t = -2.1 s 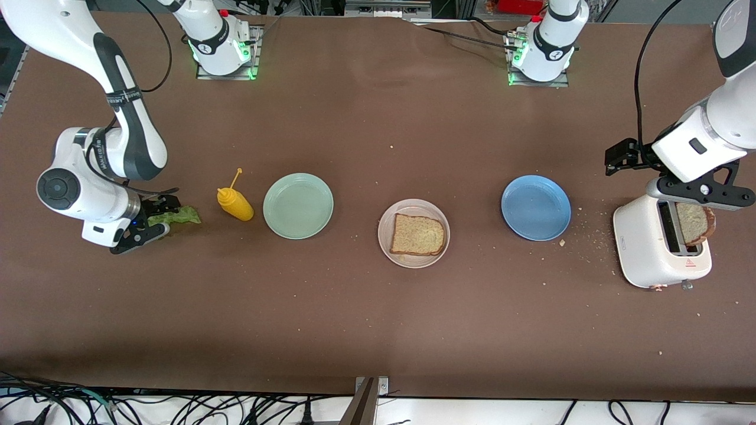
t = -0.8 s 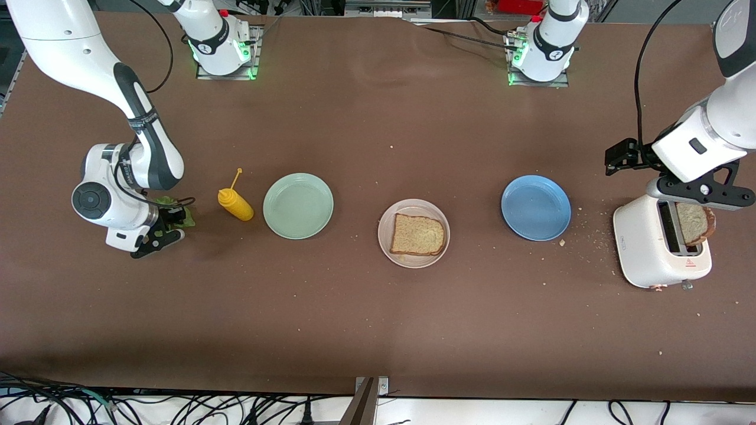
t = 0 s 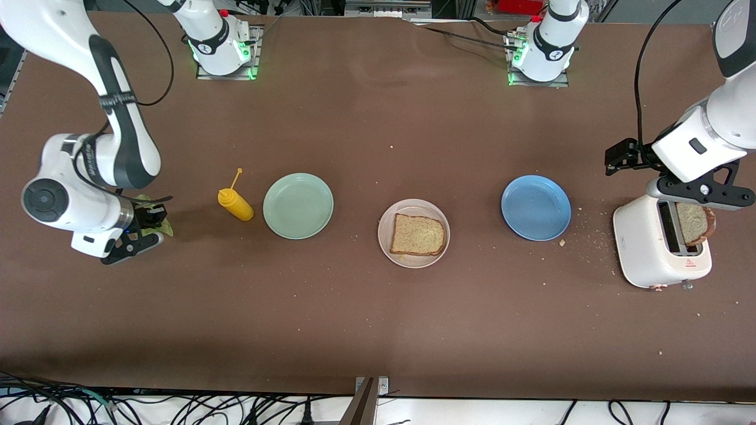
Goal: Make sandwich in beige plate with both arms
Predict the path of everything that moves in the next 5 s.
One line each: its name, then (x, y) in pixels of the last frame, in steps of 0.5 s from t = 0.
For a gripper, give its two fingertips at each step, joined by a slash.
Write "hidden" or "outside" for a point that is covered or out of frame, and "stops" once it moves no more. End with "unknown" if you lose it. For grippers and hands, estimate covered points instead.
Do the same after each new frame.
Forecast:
green lettuce leaf: (152, 218) (165, 210) (245, 197) (333, 190) (362, 198) (383, 208) (405, 219) (404, 227) stops
robot's right gripper: (154, 224)/(156, 223) (165, 208)/(167, 207) (245, 187)/(247, 186) (337, 180)/(339, 178) (397, 200)/(399, 199) (410, 208)/(411, 207) (413, 213)/(415, 212) (410, 224)/(411, 223) (411, 229)/(412, 227) (407, 235)/(418, 225) (399, 240)/(424, 219)

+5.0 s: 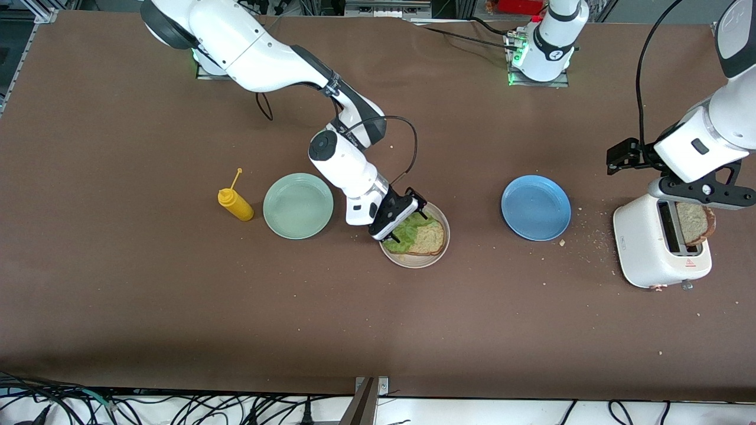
robot's left gripper: (611, 169)/(659, 177) (611, 169)/(659, 177) (611, 169)/(660, 177) (611, 169)/(660, 177) (611, 169)/(660, 177) (612, 166)/(660, 174) (625, 175)/(674, 180) (683, 219)/(732, 225) (679, 234)/(719, 240) (680, 226)/(715, 230) (684, 226)/(692, 227)
robot's right gripper: (399, 240)/(424, 219) (350, 231)/(378, 210) (276, 196)/(308, 178) (203, 185)/(238, 168) (135, 178)/(174, 172) (104, 143)/(149, 144) (93, 141)/(139, 140) (77, 137)/(124, 135) stops

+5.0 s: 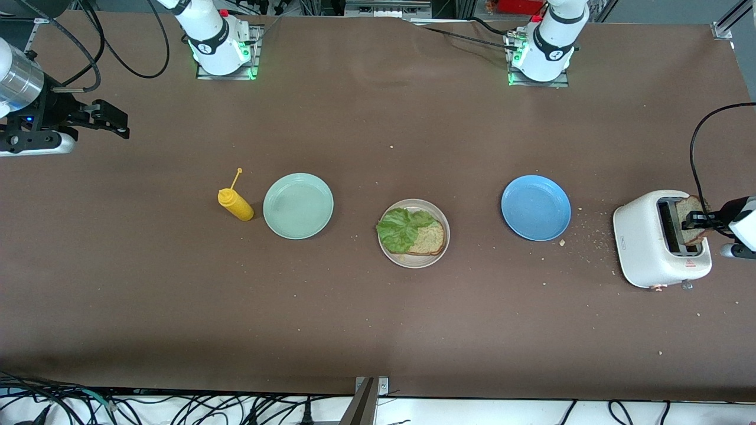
slice of bread: (692, 222) (696, 221) (697, 214) (657, 212) (576, 217) (504, 222) (471, 228) (438, 235) (418, 226) (420, 232) (423, 235)
robot's left gripper: (684, 226)/(692, 227) (697, 225)/(701, 226) (715, 212)/(719, 213) (655, 211)/(659, 213) (547, 205)/(550, 206) (502, 227)/(505, 227) (471, 243)/(473, 244) (441, 244)/(443, 245) (418, 227)/(419, 228) (420, 232)/(423, 235) (420, 234)/(432, 247)

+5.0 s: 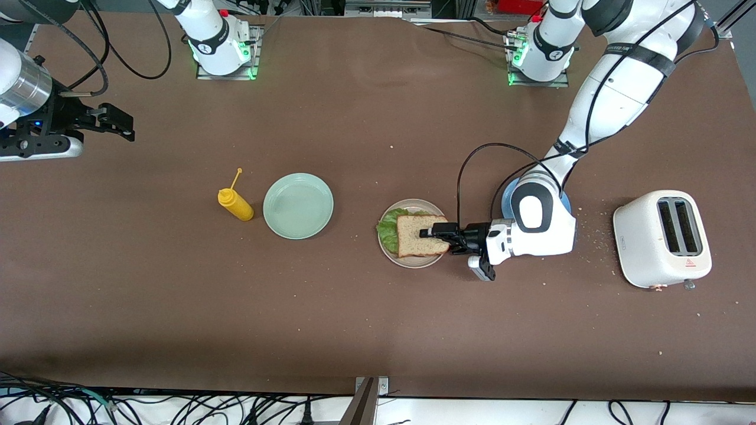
robot's left gripper: (420, 234)/(432, 247) (430, 236)/(445, 253) (438, 236)/(458, 252) (453, 237)/(479, 253) (498, 213)/(533, 229) (569, 180)/(617, 189) (604, 150)/(654, 155) (601, 147)/(649, 153) (592, 138)/(640, 145) stops

